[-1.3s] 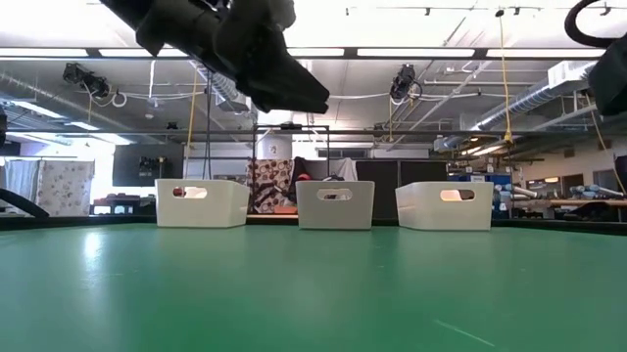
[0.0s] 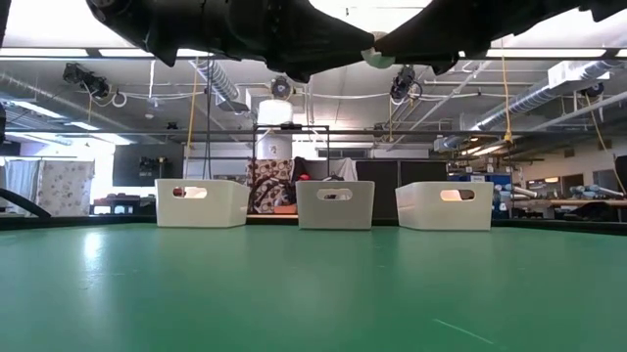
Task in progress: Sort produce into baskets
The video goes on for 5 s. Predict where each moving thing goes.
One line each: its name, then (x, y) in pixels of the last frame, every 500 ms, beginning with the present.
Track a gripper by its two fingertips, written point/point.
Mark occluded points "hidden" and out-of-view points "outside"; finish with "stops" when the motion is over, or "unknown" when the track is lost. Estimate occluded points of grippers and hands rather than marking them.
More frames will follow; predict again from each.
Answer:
pale green toy vegetable: (378, 50) (329, 87) (280, 125) (234, 160) (212, 177) hidden hidden hidden hidden hidden hidden
pale green toy vegetable: hidden hidden hidden hidden hidden hidden hidden hidden hidden (442, 98) (403, 65)
robot's left gripper: (373, 52)/(373, 42) (374, 47)/(374, 40) (314, 120)/(317, 119) (232, 157)/(235, 158) (209, 172)/(216, 175) (235, 162)/(244, 163) (257, 151)/(265, 151) (265, 144)/(273, 142) (275, 138)/(283, 134) (349, 106)/(352, 91) (381, 98)/(376, 61)
robot's right gripper: (377, 54)/(375, 59) (375, 57)/(373, 64) (427, 148)/(428, 155) (492, 179)/(485, 186) (538, 185)/(519, 196) outside outside outside outside (430, 85)/(426, 84) (400, 58)/(397, 52)

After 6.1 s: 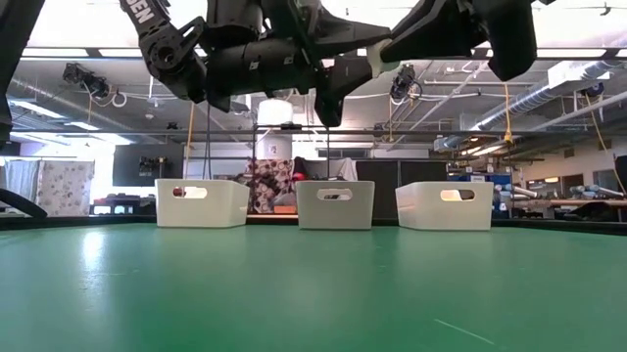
pale green toy vegetable: (382, 57) (364, 77) (346, 97) (249, 152) hidden hidden hidden hidden hidden hidden hidden
robot's left gripper: (395, 60)/(390, 32) (394, 55)/(391, 37) (361, 93)/(360, 83) (259, 153)/(263, 152) (215, 170)/(229, 174) (238, 137)/(249, 136) (224, 73)/(223, 65) (190, 62)/(186, 53) (187, 82)/(182, 73) (185, 94)/(179, 86) (178, 88)/(170, 79)
robot's right gripper: (382, 59)/(380, 53) (381, 56)/(379, 50) (410, 58)/(419, 44) (418, 101)/(424, 92) (416, 117)/(422, 109) (418, 104)/(422, 103) (423, 15)/(422, 15) (460, 55)/(460, 55) (469, 75)/(469, 75) (474, 88)/(474, 88) (475, 87)/(475, 87)

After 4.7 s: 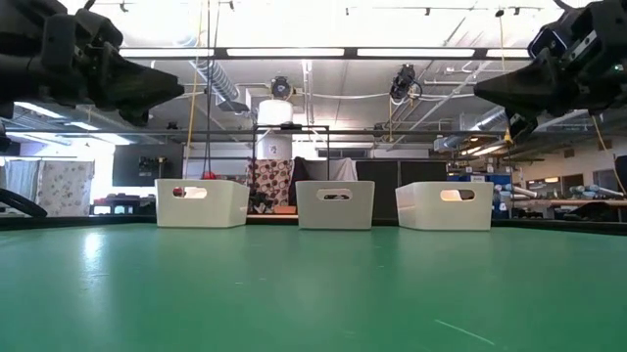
robot's left gripper: (183, 90)/(177, 81) (166, 75)/(158, 66) (159, 76)/(150, 67) (161, 74)/(152, 64) (166, 97)/(158, 89) (168, 89)/(161, 81) stops
robot's right gripper: (475, 91)/(475, 91) (479, 82)/(479, 82) (492, 66)/(492, 66) (494, 76)/(493, 77) (494, 89)/(492, 91) stops

